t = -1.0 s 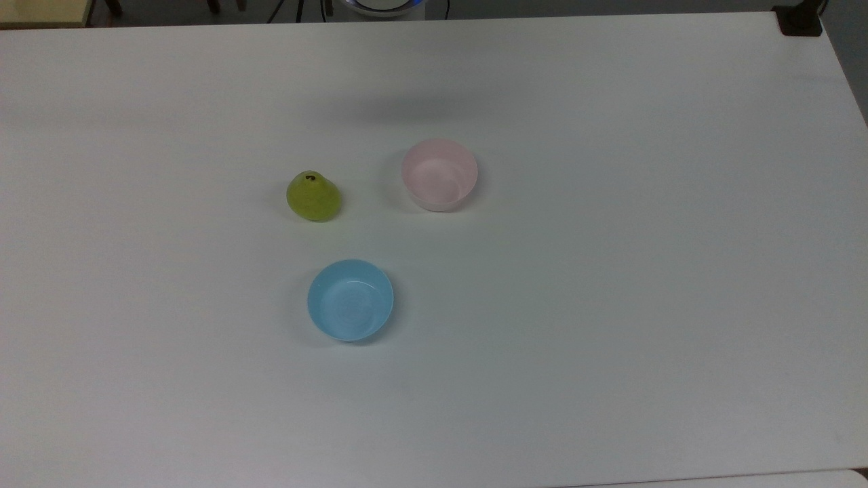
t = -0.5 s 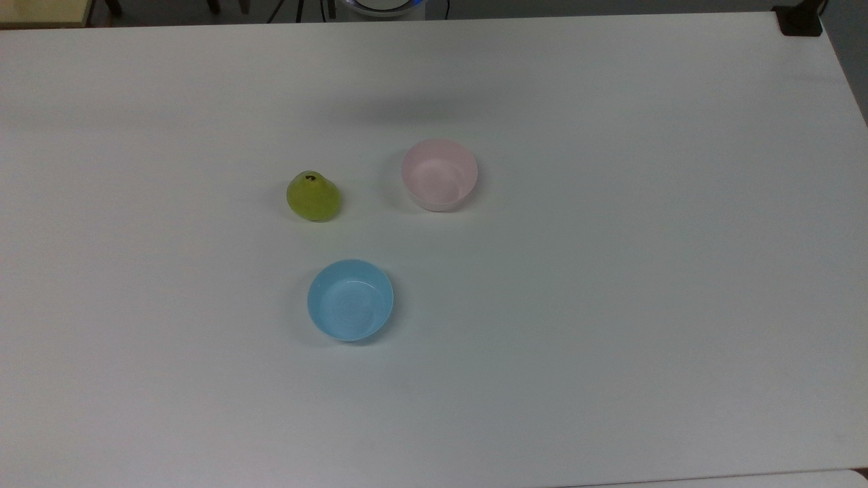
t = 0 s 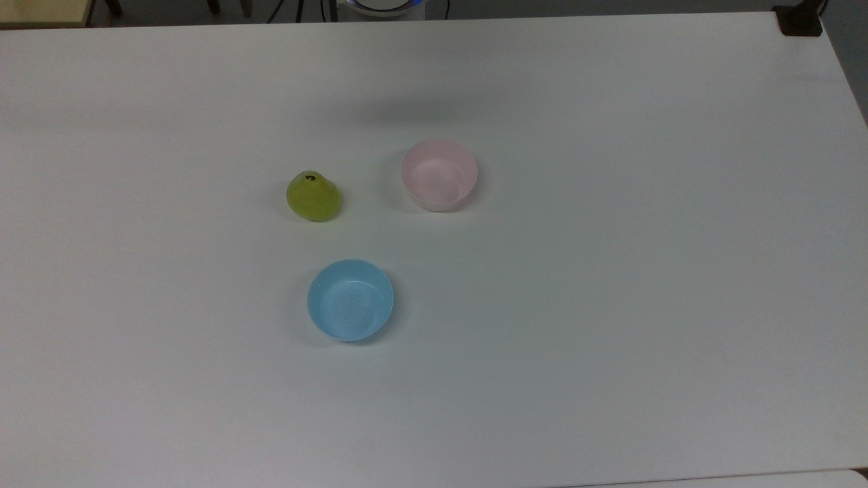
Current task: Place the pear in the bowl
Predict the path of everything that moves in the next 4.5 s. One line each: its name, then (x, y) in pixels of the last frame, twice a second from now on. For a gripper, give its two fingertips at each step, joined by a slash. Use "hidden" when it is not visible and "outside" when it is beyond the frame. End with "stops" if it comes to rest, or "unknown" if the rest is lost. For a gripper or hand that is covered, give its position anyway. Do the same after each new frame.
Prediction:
green pear: (313, 197) (313, 197) (313, 197) (313, 197) (314, 196) (324, 176) (411, 158) (450, 158) (447, 167) (439, 167)
black robot gripper: outside (266, 73)/(345, 70) (273, 157)/(345, 152) (285, 196)/(349, 189) (291, 199)/(340, 192) (300, 183)/(349, 175) (385, 166)/(435, 156) (426, 165)/(474, 156) (423, 172)/(473, 163) (414, 172)/(475, 163)

